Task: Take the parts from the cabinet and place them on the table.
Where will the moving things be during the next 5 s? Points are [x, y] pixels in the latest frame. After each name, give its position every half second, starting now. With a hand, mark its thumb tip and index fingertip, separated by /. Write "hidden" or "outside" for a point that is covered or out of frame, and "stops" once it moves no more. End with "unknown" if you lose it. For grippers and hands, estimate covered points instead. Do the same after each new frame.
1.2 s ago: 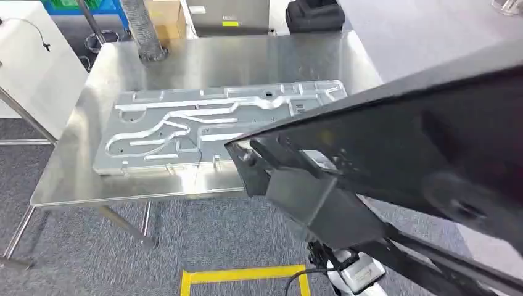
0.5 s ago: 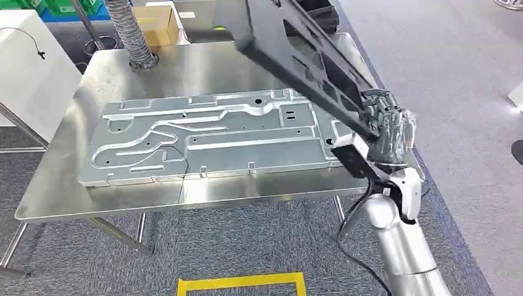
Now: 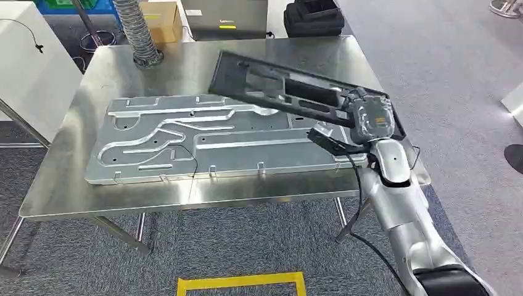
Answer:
black plastic panel: [302, 94] [278, 119] [273, 121] [256, 137] [261, 136] [263, 135] [261, 135] [258, 130] [261, 109] [256, 90] [255, 72]
right robot hand: [337, 117]/[340, 95] [311, 124]/[311, 105] [304, 128]/[306, 108] [286, 131]/[289, 92] [332, 118]/[351, 65] [377, 132]/[412, 80] [420, 187]/[473, 156] [449, 235]/[514, 212] [430, 257]/[481, 234] outside outside

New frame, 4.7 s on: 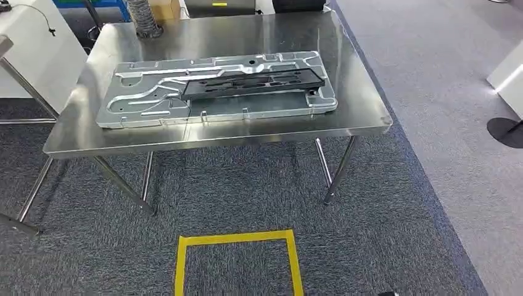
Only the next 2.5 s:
black plastic panel: [252, 83] [257, 64] [251, 51] [251, 43] [253, 35] [254, 31]

